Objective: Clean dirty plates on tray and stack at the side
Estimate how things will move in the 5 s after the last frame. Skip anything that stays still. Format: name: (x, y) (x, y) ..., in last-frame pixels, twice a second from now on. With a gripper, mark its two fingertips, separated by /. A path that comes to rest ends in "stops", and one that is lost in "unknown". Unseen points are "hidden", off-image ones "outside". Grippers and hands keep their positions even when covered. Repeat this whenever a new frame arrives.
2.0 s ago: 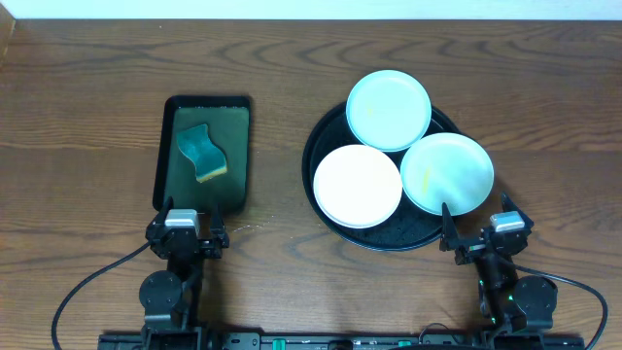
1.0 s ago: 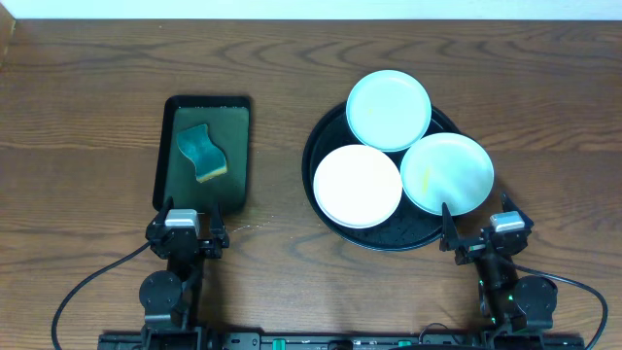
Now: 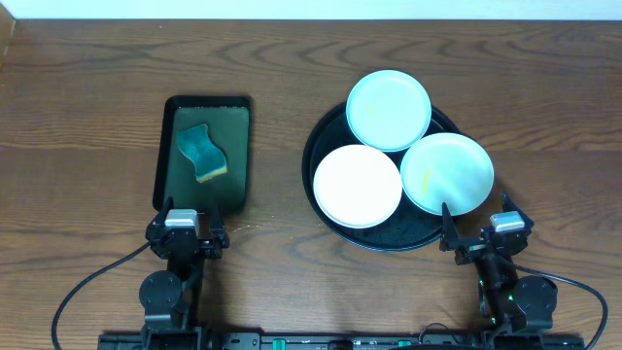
robot's left gripper: (173, 199)/(215, 199) (202, 191)/(241, 201) (175, 171)/(224, 184) (178, 121)/(222, 126) (167, 112)/(211, 93) (174, 150)/(212, 126) (187, 172)/(225, 153) (193, 176)/(226, 161) (208, 168)/(212, 166) (187, 159)/(222, 144) (197, 147)/(206, 143)

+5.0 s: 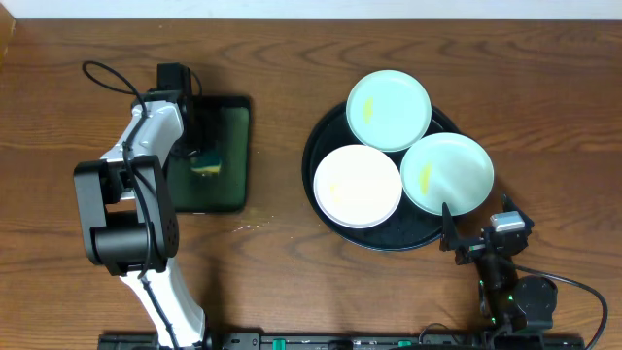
green and yellow sponge: (201, 147) (192, 133) (188, 122) (197, 140) (189, 121) (196, 109) (292, 160) (315, 157) (339, 171) stops
robot's left gripper: (197, 147)/(206, 143) (190, 129)/(192, 128) (173, 108)/(176, 106) (183, 120)/(186, 119) (193, 157)/(196, 156) (184, 97)/(187, 95) (294, 155)/(297, 155) (320, 152)/(323, 151) (341, 168)/(344, 167) stops
robot's right gripper: (445, 205)/(498, 195) (445, 205)/(498, 194) (445, 205)/(498, 195) (445, 205)/(498, 195) (445, 205)/(498, 195) (445, 205)/(498, 194) (433, 225)/(487, 188) (458, 161)/(514, 134) (434, 133)/(457, 132) (392, 148)/(407, 146) (390, 164)/(401, 161)

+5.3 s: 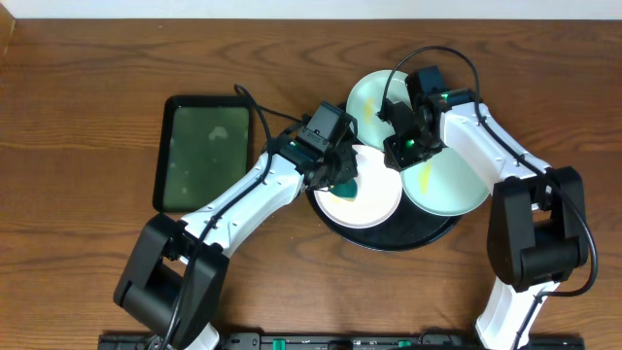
green and yellow sponge: (342, 173) (342, 173) (349, 175) (353, 177) (353, 180) (358, 182) (351, 183) (350, 180) (350, 177) (348, 175) (343, 171)
mint green plate: (389, 111) (389, 111) (389, 111) (389, 111) (389, 111) (389, 111) (390, 112) (393, 113) (395, 114) (397, 115) (400, 117)
mint green plate: (447, 174) (447, 174) (447, 174) (447, 174) (447, 174) (447, 174) (445, 180) (444, 183) (443, 187) (441, 191) (439, 194)
robot's left gripper: (345, 169)/(348, 168) (345, 169)/(348, 168) (356, 168)/(359, 168) (345, 173)/(360, 170) (346, 178)/(357, 175) (357, 182)/(361, 181) (344, 185)/(347, 185) (311, 172)/(315, 172) (344, 168)/(348, 167) (338, 172)/(342, 171) (321, 168)/(324, 168)
robot's right gripper: (388, 164)/(398, 159) (387, 167)/(394, 164) (387, 166)/(393, 164) (388, 166)/(393, 164) (387, 166)/(393, 164) (387, 166)/(393, 164) (388, 165)/(392, 164) (386, 167)/(386, 167) stops

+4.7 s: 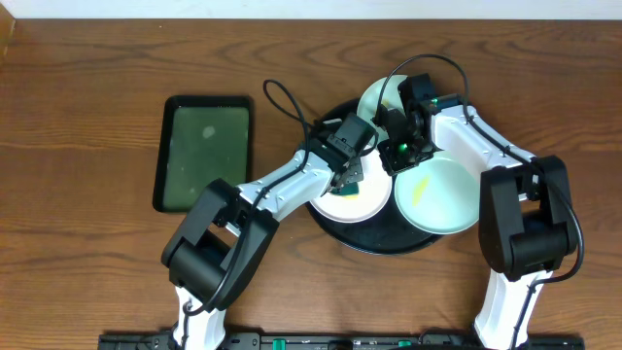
green and yellow sponge: (347, 174) (340, 169) (324, 160) (335, 171) (327, 174) (288, 155) (238, 134) (187, 149) stops
pale pink plate: (349, 182) (347, 181) (348, 184) (348, 184) (344, 183) (344, 179) (352, 168) (369, 127) (367, 116) (372, 133) (447, 117)
mint green plate: (440, 193) (438, 195) (438, 195) (438, 195) (434, 199) stops
robot's left gripper: (336, 170)/(340, 170) (315, 167)/(318, 167) (315, 157)/(319, 156) (339, 175)/(342, 174) (311, 177)/(314, 177) (272, 145)/(275, 144) (230, 129)/(234, 127) (175, 148)/(179, 145) (174, 149)/(178, 147) stops
robot's right gripper: (387, 167)/(387, 167) (386, 169)/(386, 169) (387, 170)/(387, 170) (387, 170)/(387, 170) (386, 170)/(386, 170) (383, 169)/(383, 169) (387, 145)/(387, 145) (396, 99)/(396, 99) (373, 80)/(373, 80) (374, 115)/(374, 115) (512, 101)/(512, 101)

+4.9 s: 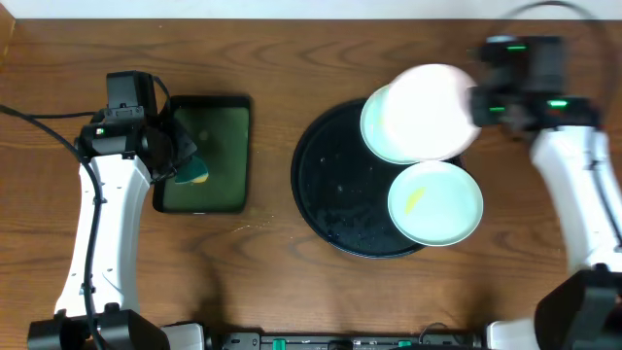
green and yellow sponge: (186, 154) (186, 154) (187, 154) (189, 154) (189, 154) (189, 154) (193, 154) (240, 146) (310, 149) (355, 163) (356, 162)
pale pink plate: (431, 112) (507, 138) (506, 141) stops
mint green plate: (403, 122) (403, 122) (403, 122) (403, 122) (403, 122) (403, 122) (386, 128) (359, 146) (348, 161) stops
robot's left gripper: (175, 153)/(179, 151) (175, 153)/(179, 150) (175, 152)/(179, 150) (179, 153)/(183, 150) (181, 153)/(184, 151) (181, 153)/(184, 151) (181, 153)/(185, 151) (235, 142)/(239, 141) (323, 139)/(326, 138) (354, 162)/(358, 161) (351, 156)/(363, 153)
robot's right gripper: (479, 95)/(479, 95) (558, 139)/(558, 139) (526, 120)/(543, 131) (421, 109)/(448, 108) (421, 135)/(443, 143) (425, 142)/(445, 152) (425, 140)/(425, 140) (391, 147)/(391, 147) (387, 158)/(387, 158) stops

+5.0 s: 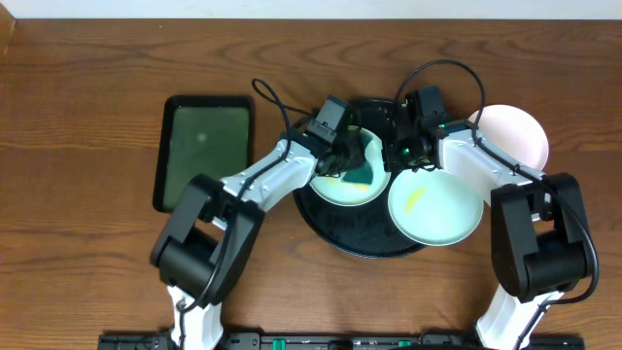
green and yellow sponge: (356, 162) (357, 159) (355, 162) (343, 163) (328, 157) (347, 152) (349, 160) (319, 162) (259, 155) (200, 147) (176, 144)
mint green plate: (348, 166) (348, 166) (348, 166) (346, 166) (345, 166) (346, 168) (346, 169) (344, 169) (355, 138) (365, 108) (365, 106)
robot's left gripper: (351, 156)/(363, 153) (348, 159)/(361, 156) (351, 161)/(355, 160) (331, 167)/(334, 166) (305, 158)/(308, 157) (343, 151)/(347, 150) (339, 164)/(342, 163) (307, 165)/(310, 164) (265, 126)/(268, 124) (173, 138)/(176, 135) (157, 142)/(160, 140)
robot's right gripper: (387, 158)/(387, 158) (387, 158)/(387, 158) (387, 158)/(387, 158) (387, 159)/(387, 159) (386, 161)/(386, 161) (387, 162)/(387, 162) (387, 162)/(387, 162) (385, 162)/(385, 162) (384, 157)/(384, 157) (391, 85)/(391, 85) (383, 64)/(383, 64)

